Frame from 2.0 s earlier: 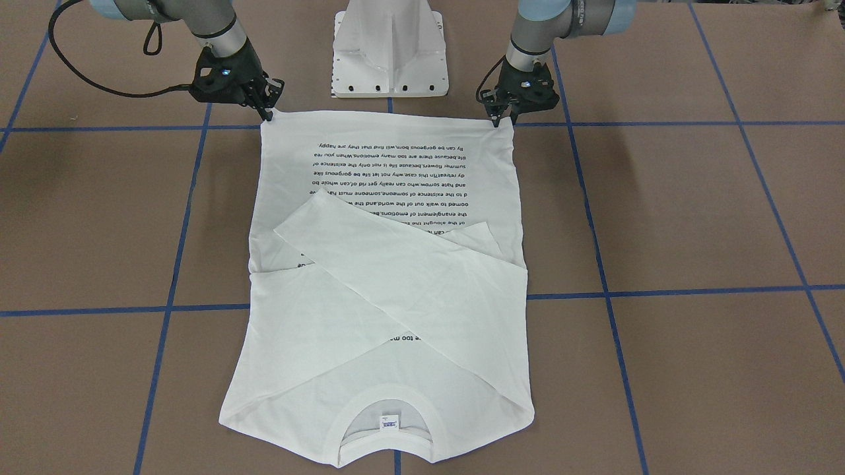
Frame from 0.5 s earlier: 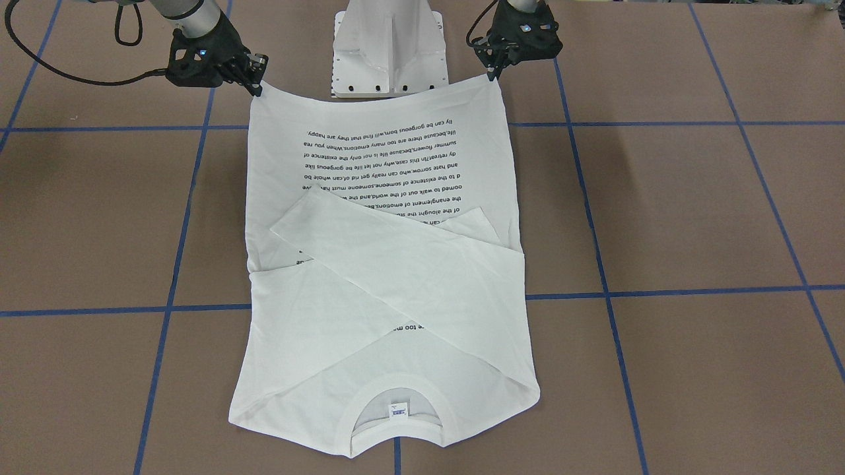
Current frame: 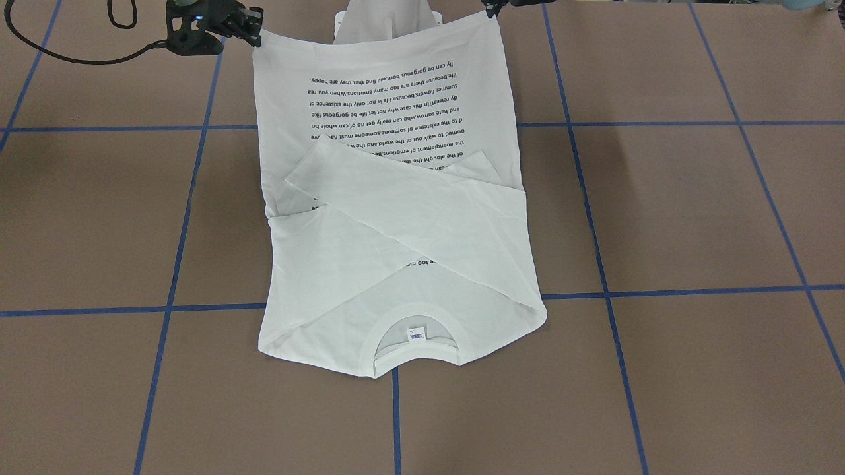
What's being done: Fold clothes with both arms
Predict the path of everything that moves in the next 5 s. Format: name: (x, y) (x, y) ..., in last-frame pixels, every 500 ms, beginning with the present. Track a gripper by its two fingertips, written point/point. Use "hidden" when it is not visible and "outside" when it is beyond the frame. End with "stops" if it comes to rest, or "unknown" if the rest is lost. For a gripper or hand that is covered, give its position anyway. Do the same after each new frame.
white T-shirt: (393, 205) (397, 218) (400, 232) (403, 244) (403, 255) (403, 262) stops
robot's left gripper: (491, 16)/(490, 16) (495, 29)/(494, 29) (519, 86)/(518, 86) (546, 132)/(544, 133) (550, 182)/(549, 182) (558, 241)/(557, 242) (557, 270)/(556, 270) (556, 275)/(555, 276) (550, 276)/(549, 276) stops
robot's right gripper: (259, 44)/(258, 44) (269, 74)/(268, 74) (256, 122)/(254, 122) (262, 160)/(261, 160) (255, 206)/(254, 205) (262, 252)/(261, 252) (252, 271)/(251, 270) (246, 275)/(245, 275) (246, 274)/(245, 274) (253, 274)/(252, 274) (256, 292)/(255, 292)

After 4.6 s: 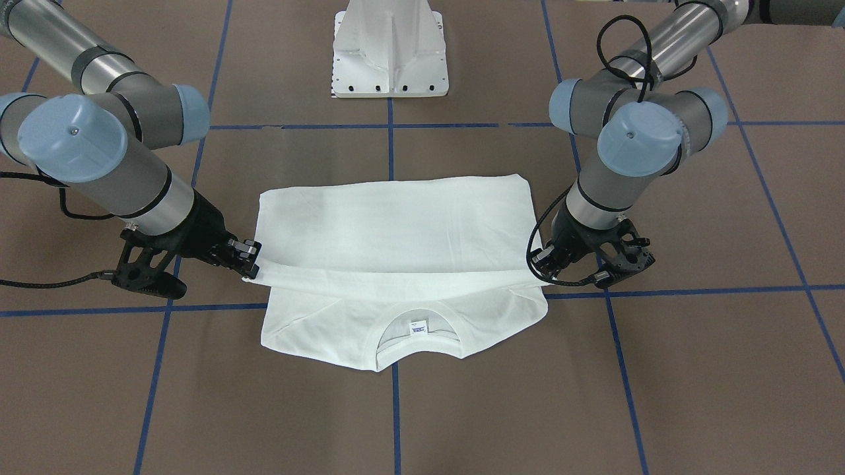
robot's left gripper: (548, 276)/(546, 276) (549, 276)/(548, 276) (560, 271)/(542, 279) (573, 260)/(533, 280) (571, 251)/(532, 271) (568, 239)/(529, 261) stops
robot's right gripper: (255, 277)/(254, 277) (257, 293)/(256, 293) (263, 295)/(253, 294) (283, 276)/(244, 273) (281, 227)/(239, 225) (281, 206)/(241, 204) (289, 198)/(256, 196) (278, 188)/(275, 188) (276, 186)/(276, 186) (282, 189)/(261, 188) (286, 194)/(250, 192)

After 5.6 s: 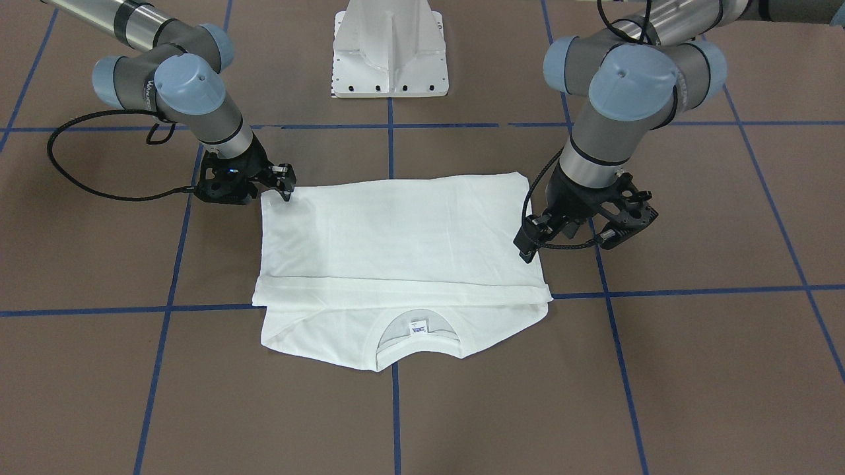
white T-shirt: (401, 265) (378, 258) (356, 248) (334, 222) (311, 196) (292, 173) (292, 173) (292, 173) (292, 173) (294, 175) (308, 188)
robot's left gripper: (565, 236)/(526, 258) (565, 236)/(526, 258) (561, 234)/(522, 255) (558, 233)/(519, 254) (550, 229)/(511, 249) (520, 206)/(479, 221) (459, 154)/(421, 166) (437, 138)/(401, 150) (435, 151)/(403, 163) (419, 162)/(417, 163) (424, 174)/(423, 175)
robot's right gripper: (284, 198)/(264, 196) (274, 191)/(273, 190) (220, 170)/(219, 170) (205, 110)/(204, 110) (235, 50)/(234, 50) (267, 47)/(242, 50) (274, 85)/(232, 90) (268, 103)/(226, 109) stops

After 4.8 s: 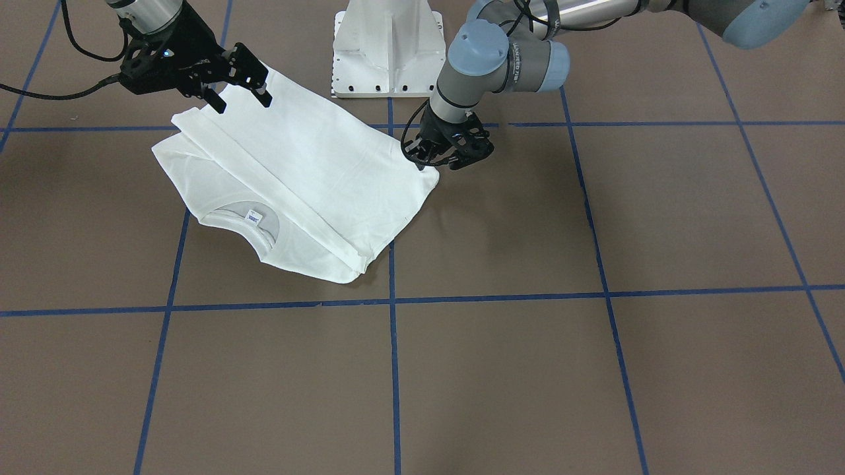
white T-shirt: (294, 175) (323, 201) (351, 227) (374, 257) (384, 291) (387, 296) stops
robot's left gripper: (420, 166)/(419, 167) (437, 193)/(436, 193) (476, 248)/(475, 249) (477, 318)/(476, 318) (483, 372)/(482, 372) (514, 382)/(487, 393) (545, 367)/(504, 383) (559, 302)/(520, 313) (546, 227)/(503, 236) (564, 208)/(522, 217) (579, 205)/(538, 215)
robot's right gripper: (268, 105)/(226, 111) (270, 107)/(228, 112) (277, 111)/(234, 116) (282, 111)/(240, 116) (282, 114)/(240, 119) (280, 120)/(238, 126) (285, 140)/(237, 147) (330, 151)/(280, 163) (363, 151)/(320, 169) (377, 162)/(339, 179) (376, 160)/(345, 175)

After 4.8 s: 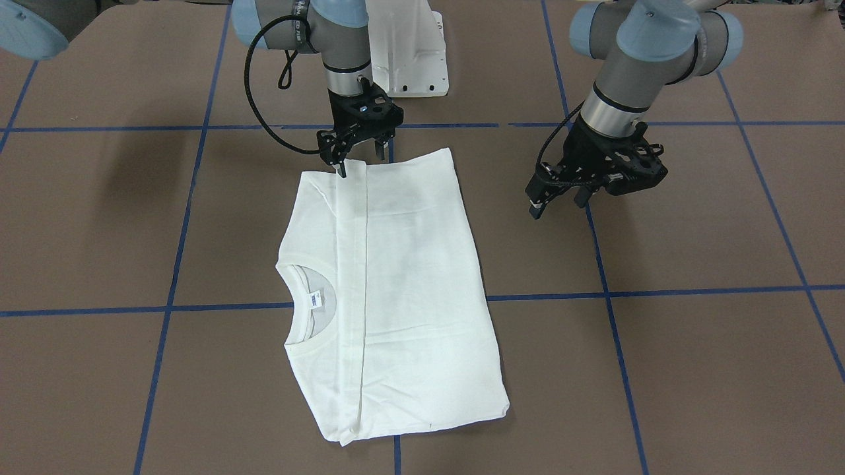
robot's left gripper: (576, 206)/(534, 215) (579, 205)/(538, 215) (578, 204)/(537, 214) (579, 205)/(538, 214) (577, 204)/(536, 214) (574, 204)/(532, 213) (570, 204)/(529, 213) (566, 204)/(524, 213) (547, 192)/(505, 198) (470, 150)/(434, 155) (440, 152)/(407, 161)
robot's right gripper: (379, 159)/(343, 176) (371, 162)/(348, 173) (370, 165)/(349, 175) (368, 168)/(352, 177) (358, 175)/(357, 175) (323, 175)/(322, 175) (279, 171)/(276, 172) (293, 173)/(260, 182) (318, 191)/(270, 207) (308, 199)/(256, 217) (306, 198)/(254, 217)

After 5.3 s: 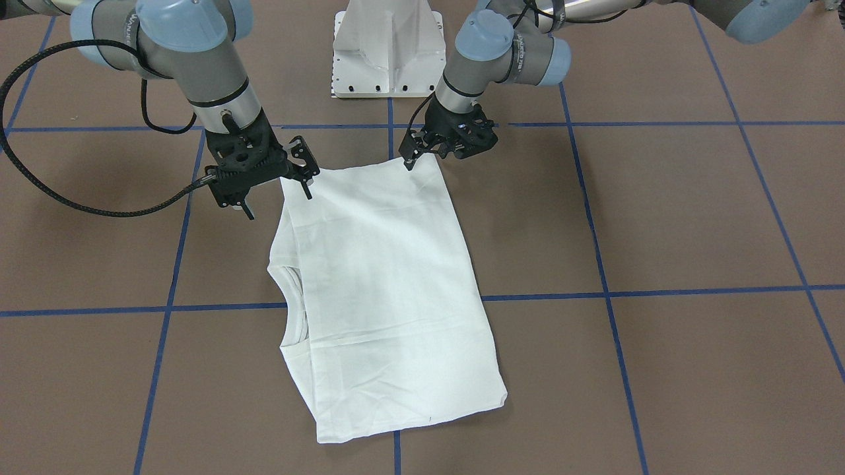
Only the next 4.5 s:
white T-shirt: (384, 300) (384, 300) (384, 300) (384, 299) (385, 295) (387, 290) (390, 284) (393, 277) stops
robot's left gripper: (439, 157)/(408, 167) (440, 152)/(410, 163) (434, 151)/(409, 161) (427, 154)/(412, 159) (421, 155)/(419, 156) (433, 137)/(433, 137) (442, 134)/(441, 134) stops
robot's right gripper: (307, 198)/(255, 216) (307, 197)/(255, 216) (307, 197)/(255, 216) (306, 198)/(254, 216) (305, 197)/(253, 215) (330, 172)/(282, 181) (347, 153)/(303, 152) (339, 160)/(298, 154) (337, 166)/(296, 159) (342, 169)/(302, 162)

